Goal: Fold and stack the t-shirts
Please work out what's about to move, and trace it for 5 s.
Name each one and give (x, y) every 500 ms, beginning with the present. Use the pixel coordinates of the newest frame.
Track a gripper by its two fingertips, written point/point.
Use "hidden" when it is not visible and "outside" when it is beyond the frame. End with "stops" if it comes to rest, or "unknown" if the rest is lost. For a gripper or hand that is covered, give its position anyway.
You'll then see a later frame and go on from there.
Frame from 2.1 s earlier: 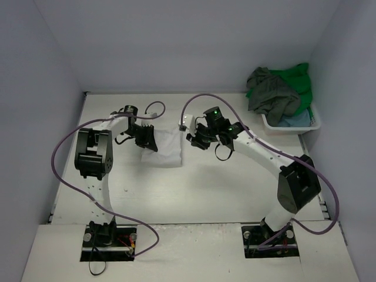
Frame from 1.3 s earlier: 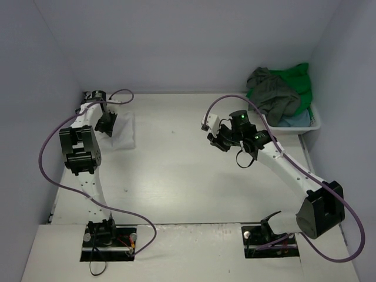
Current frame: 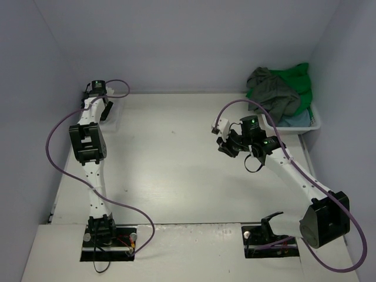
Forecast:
green t-shirt: (283, 88) (283, 88) (283, 88) (283, 88) (283, 88) (283, 88) (283, 88) (283, 88) (283, 88) (280, 89) (276, 91)
robot's left gripper: (88, 114)/(99, 119) (81, 107)/(93, 112) (78, 100)/(90, 104) (90, 112)/(96, 114) (86, 108)/(98, 113) (92, 104)/(108, 109) (125, 108)/(141, 116) (123, 132)/(139, 141) (123, 137)/(139, 145) (121, 138)/(137, 145) (119, 140)/(135, 147)
robot's right gripper: (219, 149)/(219, 148) (219, 149)/(220, 148) (221, 151)/(221, 150) (223, 150)/(223, 150) (223, 152)/(223, 151) (227, 148)/(229, 145) (244, 119)/(249, 116) (254, 115)/(262, 108) (261, 111)/(263, 109) (261, 111)/(262, 110) (263, 97)/(264, 97)

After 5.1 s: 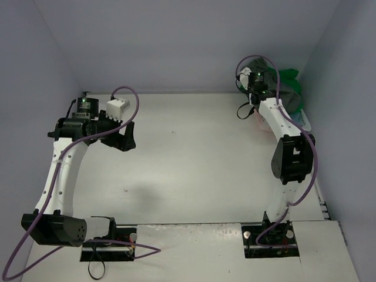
dark grey t-shirt: (273, 88) (267, 92) (267, 93) (266, 93) (267, 94) (266, 93) (266, 91) (246, 119) (218, 160) (217, 145) (232, 124)
robot's left gripper: (119, 140)/(135, 147) (119, 140)/(135, 147) (119, 140)/(135, 147) (120, 143)/(135, 149) (118, 143)/(134, 149) (118, 144)/(134, 150) (117, 144)/(133, 150) (118, 146)/(133, 151) (126, 146)/(140, 151) (130, 146)/(143, 152) (128, 148)/(142, 153)
robot's right gripper: (262, 99)/(263, 99) (255, 112)/(256, 111) (255, 112)/(260, 109) (255, 114)/(264, 109) (255, 108)/(264, 102) (260, 103)/(265, 100) (264, 91)/(264, 91) (286, 53)/(286, 53) (219, 114)/(219, 114) (212, 119)/(212, 119) (280, 46)/(280, 46)

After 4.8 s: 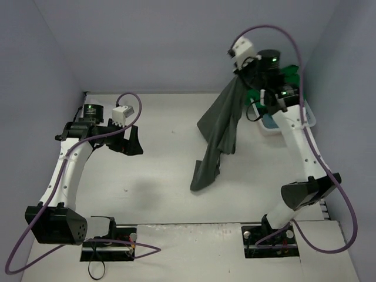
dark grey t-shirt: (219, 132) (249, 113) (221, 128) (175, 151) (163, 157) (163, 157) (163, 157) (163, 157) (166, 157) (175, 152) (184, 148)
robot's left gripper: (129, 148)/(143, 153) (127, 147)/(141, 152) (121, 147)/(135, 151) (119, 148)/(134, 151) (99, 143)/(116, 142) (97, 144)/(113, 142) (97, 144)/(113, 142) (97, 144)/(114, 142) (104, 145)/(119, 143) (132, 151)/(145, 155) (143, 155)/(155, 162)
robot's right gripper: (243, 72)/(243, 72) (253, 59)/(253, 59) (170, 121)/(175, 112) (192, 148)/(198, 136) (182, 163)/(186, 152) (170, 174)/(173, 164) (163, 169)/(165, 161) (165, 167)/(165, 166) (173, 139)/(173, 139) (202, 98)/(202, 98) (218, 101)/(218, 101)

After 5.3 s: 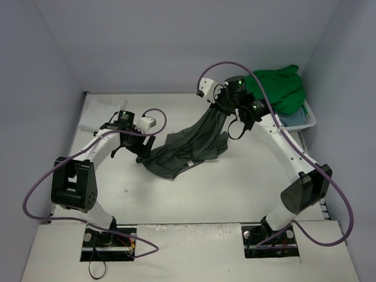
dark grey t-shirt: (190, 146) (191, 146) (191, 146) (192, 145) (191, 143) (181, 135) (168, 133) (181, 149) (172, 154) (170, 156) (169, 157)
robot's left gripper: (139, 151)/(149, 157) (141, 153)/(151, 159) (145, 157)/(149, 160) (145, 159)/(145, 159) (144, 157)/(144, 157) (131, 112)/(131, 112) (127, 91)/(127, 91) (108, 92)/(108, 92) (102, 106)/(102, 106) (102, 121)/(102, 121) (119, 88)/(119, 88)
robot's right gripper: (220, 102)/(220, 102) (223, 102)/(223, 102) (223, 103)/(223, 103) (225, 102)/(225, 102) (226, 102)/(226, 102) (226, 103)/(226, 103) (225, 116)/(225, 116) (251, 96)/(251, 96) (262, 104)/(262, 104) (262, 113)/(262, 113) (239, 111)/(239, 111)

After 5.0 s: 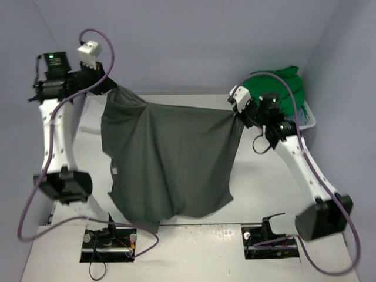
dark grey t-shirt: (168, 157) (186, 141) (171, 125) (172, 161) (178, 183) (186, 181) (188, 162) (182, 133) (192, 149) (221, 179) (239, 169)
robot's left gripper: (117, 85)/(117, 85) (140, 94)/(140, 94) (124, 85)/(124, 85) (90, 125)/(90, 125) (98, 124)/(98, 124) (127, 112)/(127, 112) (143, 111)/(143, 111) (142, 95)/(142, 95) (71, 108)/(71, 108) (115, 107)/(115, 107) (157, 137)/(157, 137)
robot's right gripper: (238, 112)/(238, 112) (240, 106)/(240, 106) (252, 104)/(252, 104) (263, 127)/(263, 127) (267, 134)/(267, 134) (256, 132)/(256, 132) (244, 128)/(244, 128) (247, 119)/(247, 119) (271, 116)/(271, 116) (266, 117)/(266, 117) (254, 113)/(254, 113)

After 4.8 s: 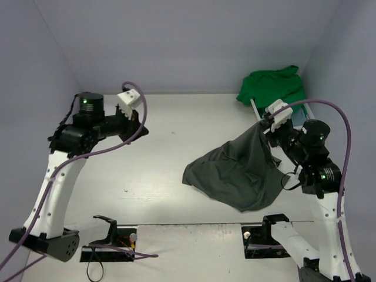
dark grey t-shirt: (239, 172) (239, 166) (250, 160) (264, 153) (264, 154) (264, 153) (264, 154) (256, 154) (243, 153) (233, 151) (228, 150)
robot's left gripper: (149, 133)/(149, 133) (166, 140)/(166, 140) (215, 163)/(215, 163) (238, 184)/(238, 186) (246, 187)/(246, 192) (262, 181)/(262, 186) (258, 190)/(259, 193) (242, 190)/(242, 190) (182, 151)/(182, 151) (173, 144)/(176, 150) (173, 121)/(182, 136)
robot's right gripper: (261, 120)/(261, 120) (257, 96)/(257, 96) (310, 85)/(310, 85) (325, 93)/(325, 93) (318, 100)/(318, 100) (319, 101)/(319, 101) (318, 103)/(318, 103) (315, 105)/(315, 105) (298, 112)/(298, 112) (277, 121)/(277, 121) (277, 124)/(277, 124)

